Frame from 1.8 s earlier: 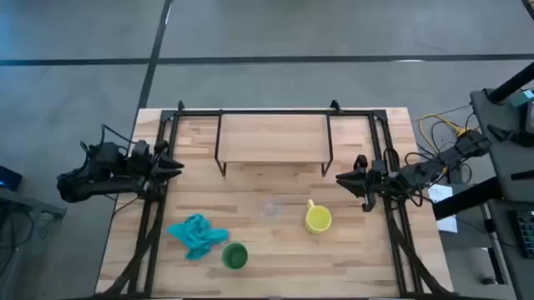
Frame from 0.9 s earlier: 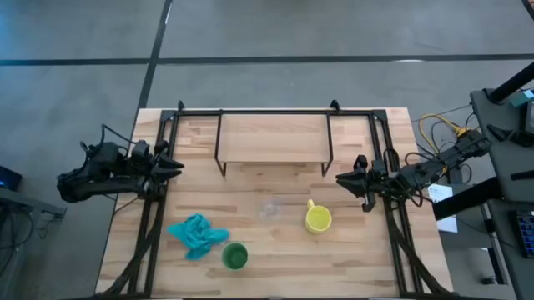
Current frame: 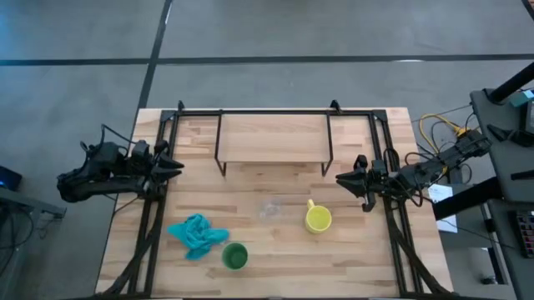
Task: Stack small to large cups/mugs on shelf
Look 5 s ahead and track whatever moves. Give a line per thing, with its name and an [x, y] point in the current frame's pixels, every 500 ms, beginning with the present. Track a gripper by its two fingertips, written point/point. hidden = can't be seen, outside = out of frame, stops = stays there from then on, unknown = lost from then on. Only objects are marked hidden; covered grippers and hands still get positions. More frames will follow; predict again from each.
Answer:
robot's left gripper: [183, 168]/[180, 172] [183, 168]/[180, 172] [183, 168]/[180, 172] [182, 167]/[180, 172] [148, 151]/[143, 154] [187, 168]/[184, 171] [197, 163]/[194, 166] [199, 160]/[197, 164] [200, 160]/[197, 164] [199, 160]/[196, 164] [195, 159]/[192, 163]
robot's right gripper: [336, 180]/[336, 177] [336, 180]/[336, 177] [335, 181]/[335, 178] [332, 187]/[332, 183] [308, 198]/[307, 193] [292, 198]/[292, 193] [289, 196]/[289, 192] [297, 201]/[296, 194] [285, 207]/[282, 199] [279, 215]/[275, 208] [276, 217]/[273, 210]

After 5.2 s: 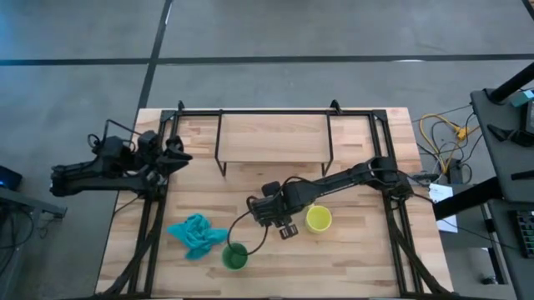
robot's right gripper: [276, 217]/[273, 211] [276, 217]/[274, 211] [277, 205]/[277, 205] [283, 164]/[283, 164] [294, 135]/[294, 135] [302, 145]/[302, 145] [311, 144]/[311, 144] [310, 145]/[312, 142] [304, 140]/[306, 135] [297, 150]/[299, 145] [298, 166]/[299, 161]

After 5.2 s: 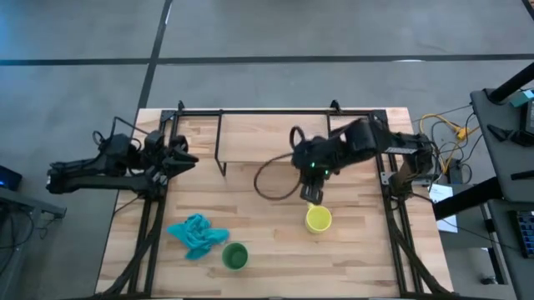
yellow mug: [318, 218] [318, 218] [318, 218] [318, 218] [317, 219] [317, 220] [306, 216] [275, 188] [275, 188] [274, 187] [272, 177]
robot's left gripper: [199, 161]/[196, 165] [196, 158]/[192, 162] [193, 157]/[190, 161] [195, 157]/[191, 162] [192, 157]/[188, 161] [191, 157]/[187, 161] [193, 158]/[189, 162] [204, 166]/[200, 171] [218, 163]/[215, 168] [237, 164]/[235, 169] [240, 161]/[238, 167]
robot's right gripper: [300, 183]/[302, 177] [316, 206]/[317, 200] [325, 207]/[326, 202] [318, 210]/[319, 205] [320, 210]/[321, 205] [320, 210]/[321, 207] [308, 212]/[308, 211] [286, 178]/[286, 178] [288, 161]/[288, 161] [282, 171]/[282, 170] [278, 175]/[278, 175]

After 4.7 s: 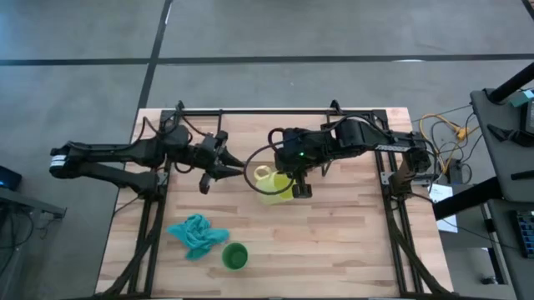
yellow mug: [274, 186] [271, 172] [266, 156] [268, 143] [275, 135] stops
robot's left gripper: [241, 165]/[239, 170] [241, 161]/[239, 167] [241, 160]/[239, 165] [240, 159]/[238, 165] [240, 158]/[238, 164] [240, 158]/[238, 164] [240, 158]/[238, 164] [240, 158]/[238, 164] [240, 158]/[238, 164] [234, 167]/[232, 172] [227, 197]/[225, 201]
robot's right gripper: [278, 172]/[278, 172] [277, 173]/[277, 173] [273, 141]/[273, 141] [277, 135]/[277, 135] [280, 124]/[280, 123] [284, 125]/[284, 124] [283, 125]/[284, 124] [280, 123]/[280, 122] [274, 119]/[274, 117] [280, 144]/[281, 142] [280, 179]/[280, 177]

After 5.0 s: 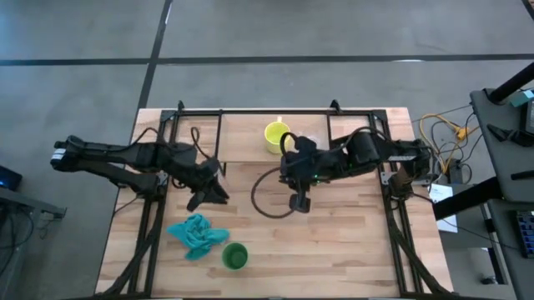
green cup: [234, 256] [234, 256] [234, 256] [234, 256] [234, 253] [234, 238] [234, 223] [236, 201] [243, 157] [239, 148] [235, 139]
robot's left gripper: [227, 197]/[225, 201] [223, 231]/[221, 235] [236, 242]/[235, 246] [238, 241]/[238, 246] [235, 242]/[235, 246] [236, 248]/[237, 252] [236, 251]/[236, 251] [236, 190]/[236, 190] [237, 137]/[237, 137] [231, 120]/[231, 120] [231, 123]/[231, 123]
robot's right gripper: [280, 179]/[280, 177] [279, 183]/[279, 181] [282, 201]/[282, 198] [274, 207]/[274, 204] [269, 211]/[268, 209] [269, 211]/[268, 208] [269, 211]/[269, 208] [268, 202]/[267, 199] [272, 170]/[272, 168] [273, 157]/[274, 155] [273, 154]/[275, 152]

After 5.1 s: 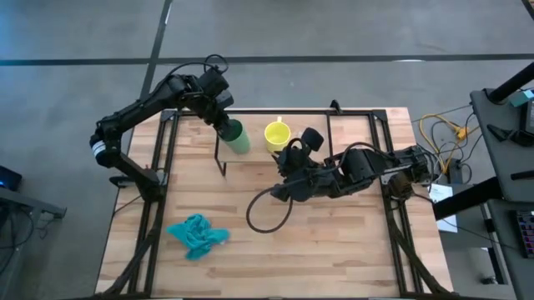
robot's left gripper: [231, 123]/[231, 123] [232, 120]/[233, 122] [236, 118]/[237, 119] [238, 116]/[239, 118] [234, 101]/[235, 103] [202, 91]/[203, 93] [173, 101]/[173, 103] [160, 121]/[160, 123] [157, 130]/[156, 131] [172, 140]/[172, 142] [170, 151]/[169, 152]
robot's right gripper: [274, 154]/[275, 152] [274, 154]/[275, 152] [274, 154]/[275, 152] [274, 154]/[275, 152] [274, 154]/[275, 152] [275, 152]/[277, 150] [310, 157]/[311, 155] [343, 155]/[344, 152] [349, 163]/[349, 161] [348, 173]/[348, 171] [358, 182]/[357, 180]

